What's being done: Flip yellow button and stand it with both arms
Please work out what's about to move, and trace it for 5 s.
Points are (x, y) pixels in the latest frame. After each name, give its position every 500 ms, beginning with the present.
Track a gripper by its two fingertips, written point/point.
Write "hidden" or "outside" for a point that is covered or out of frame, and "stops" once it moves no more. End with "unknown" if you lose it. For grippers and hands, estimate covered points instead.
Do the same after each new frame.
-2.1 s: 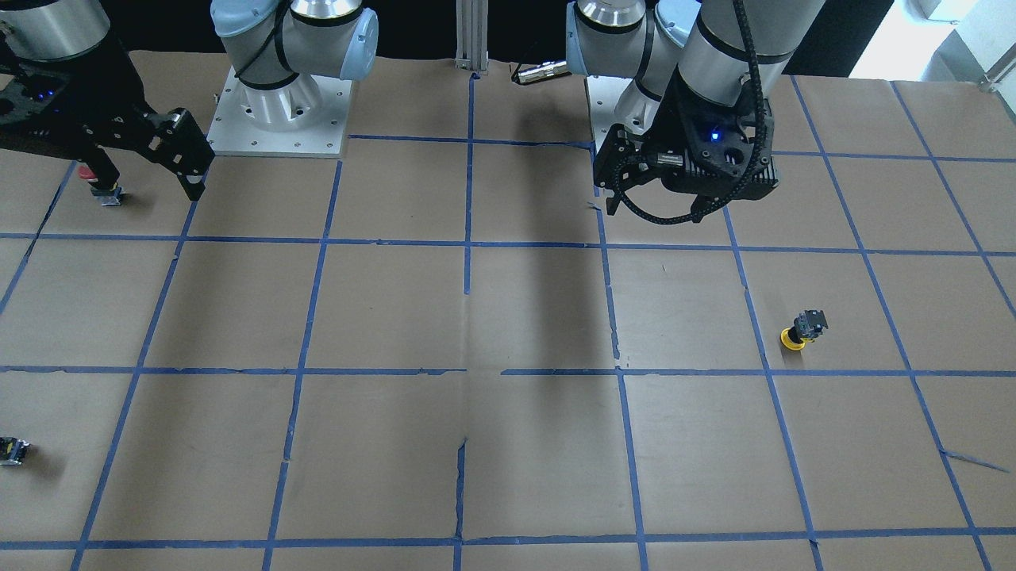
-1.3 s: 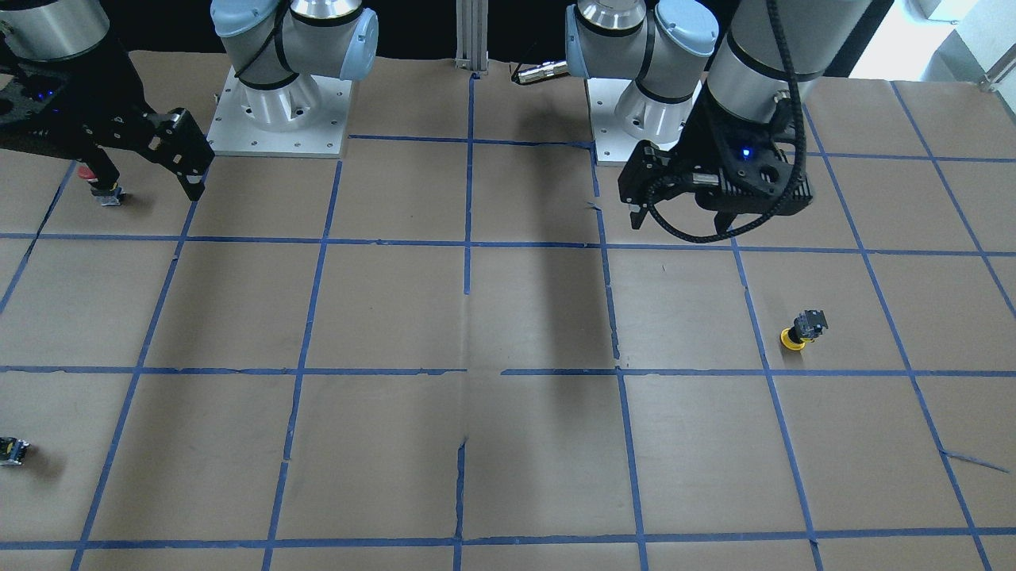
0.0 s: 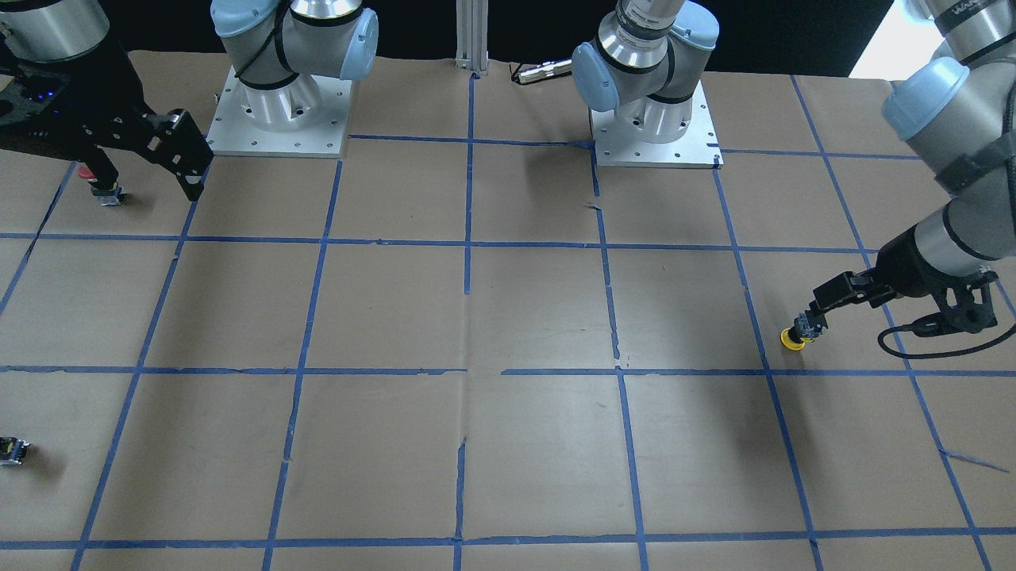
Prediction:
yellow push button: (803, 330) (803, 330) (803, 330) (803, 330) (798, 330) (782, 331) (752, 330) (623, 297) (497, 264) (446, 223) (410, 193)
robot's left gripper: (867, 302)/(814, 310) (851, 318)/(801, 322) (840, 327)/(792, 326) (833, 328)/(788, 327) (825, 329)/(793, 328) (815, 329)/(797, 328) (755, 328)/(739, 324) (631, 321)/(616, 313) (511, 267)/(499, 252) (440, 213)/(430, 195) (422, 194)/(413, 174)
robot's right gripper: (195, 195)/(116, 183) (196, 193)/(118, 181) (201, 188)/(124, 175) (205, 185)/(128, 173) (200, 190)/(125, 175) (206, 197)/(140, 175) (256, 226)/(230, 188) (307, 241)/(309, 188) (335, 252)/(342, 192) (365, 252)/(367, 190) (373, 230)/(374, 169)

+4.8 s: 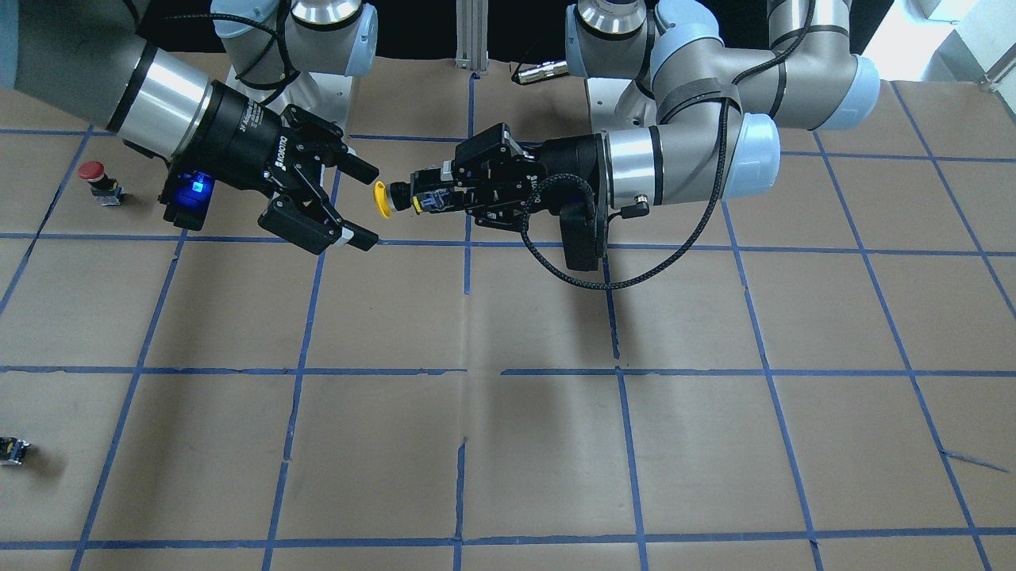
yellow push button: (413, 197) (406, 186) (402, 176) (401, 167) (399, 158) (398, 155) (398, 155) (398, 155) (355, 175) (306, 197) (258, 219)
robot's left gripper: (426, 200)/(417, 181) (417, 186)/(410, 166) (417, 184)/(410, 165) (415, 177)/(408, 158) (413, 164)/(405, 144) (412, 160)/(404, 139) (412, 161)/(404, 141) (413, 164)/(404, 142) (423, 170)/(406, 127) (463, 197)/(427, 148) (549, 239)/(491, 213)
robot's right gripper: (372, 239)/(373, 178) (371, 214)/(372, 153) (371, 198)/(372, 137) (381, 196)/(382, 135) (384, 193)/(385, 138) (390, 178)/(391, 150) (390, 177)/(390, 151) (388, 177)/(389, 151) (388, 178)/(389, 152) (349, 189)/(354, 161) (248, 233)/(259, 207)

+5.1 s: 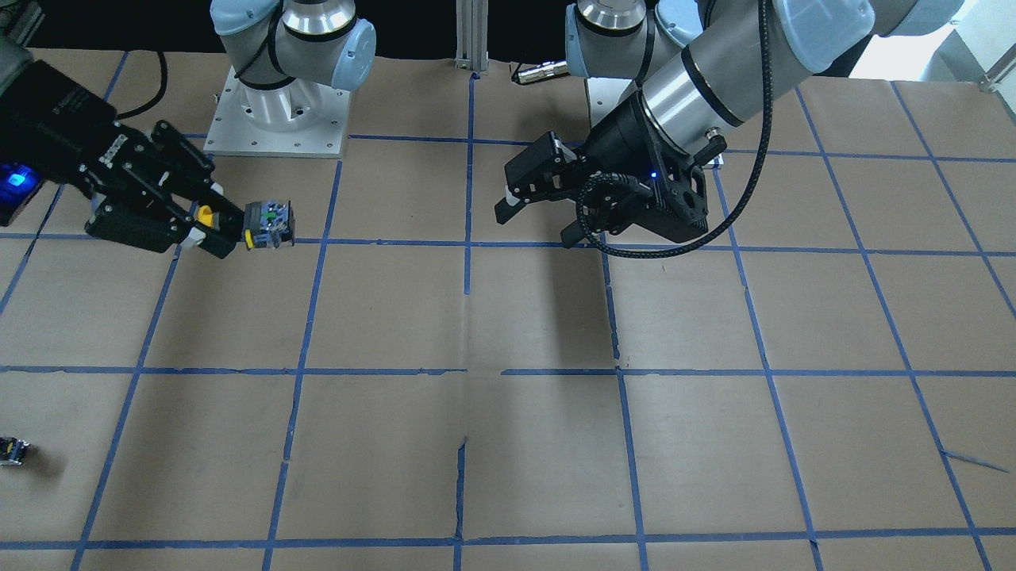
yellow push button: (248, 224) (167, 267) (85, 310) (41, 326) (30, 325) (33, 320) (36, 315) (41, 312) (48, 311) (54, 310) (62, 308)
robot's left gripper: (570, 238)/(509, 218) (669, 212)/(596, 208) (704, 203)/(628, 198) (706, 203)/(629, 198) (706, 206)/(629, 201) (706, 211)/(629, 206) stops
robot's right gripper: (228, 252)/(237, 226) (166, 291)/(155, 273) (100, 326)/(75, 316) (43, 337)/(13, 335) (39, 327)/(11, 328) (32, 319)/(2, 321) (43, 316)/(14, 319) (58, 319)/(31, 323) (64, 317)/(37, 320) stops

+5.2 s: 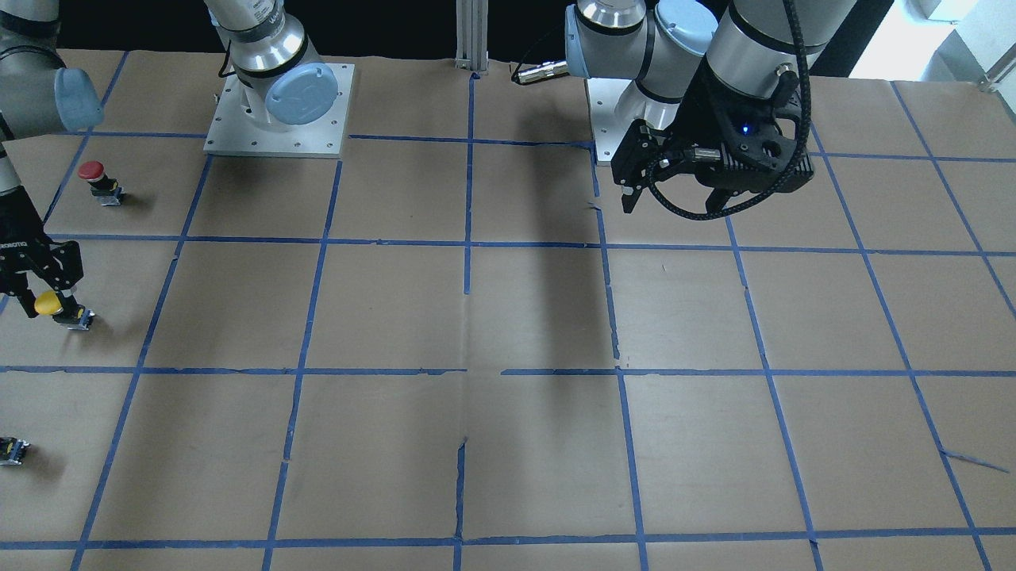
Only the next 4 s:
robot's right gripper: (70, 312)/(41, 316) (73, 309)/(29, 314) (53, 303)/outside (4, 304)/outside (66, 285)/outside (224, 259)/(141, 250) (292, 220)/(215, 210) (251, 207)/(176, 195) (250, 200)/(174, 188)

